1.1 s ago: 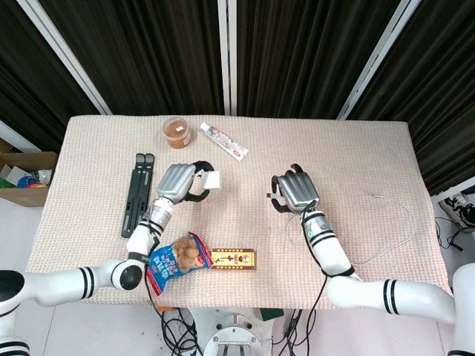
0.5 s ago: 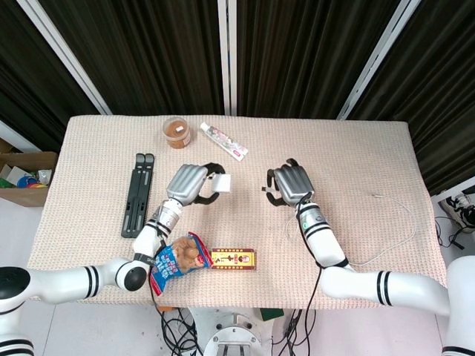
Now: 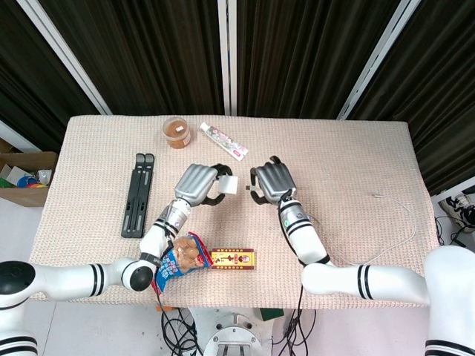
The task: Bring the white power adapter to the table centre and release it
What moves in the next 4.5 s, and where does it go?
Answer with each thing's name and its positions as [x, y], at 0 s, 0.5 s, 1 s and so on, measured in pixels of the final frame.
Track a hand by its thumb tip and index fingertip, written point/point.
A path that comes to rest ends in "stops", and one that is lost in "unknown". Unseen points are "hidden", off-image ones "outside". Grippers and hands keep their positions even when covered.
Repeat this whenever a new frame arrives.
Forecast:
white power adapter: [229, 185] [230, 186] [231, 188] [233, 188] [233, 188] [233, 188] [233, 189] [227, 188] [222, 190] [221, 195]
left hand: [223, 195]/[230, 174] [225, 197]/[233, 176] [227, 198]/[234, 177] [227, 198]/[235, 177] [228, 199]/[236, 178] [228, 200]/[236, 178] [227, 200]/[235, 178] [223, 198]/[230, 178] [205, 194]/[212, 172] [181, 189]/[189, 163]
right hand: [252, 191]/[253, 184] [248, 192]/[249, 185] [247, 193]/[248, 185] [247, 193]/[248, 186] [246, 194]/[247, 186] [243, 194]/[245, 186] [243, 194]/[244, 185] [251, 198]/[247, 167] [278, 198]/[275, 153] [314, 192]/[319, 150]

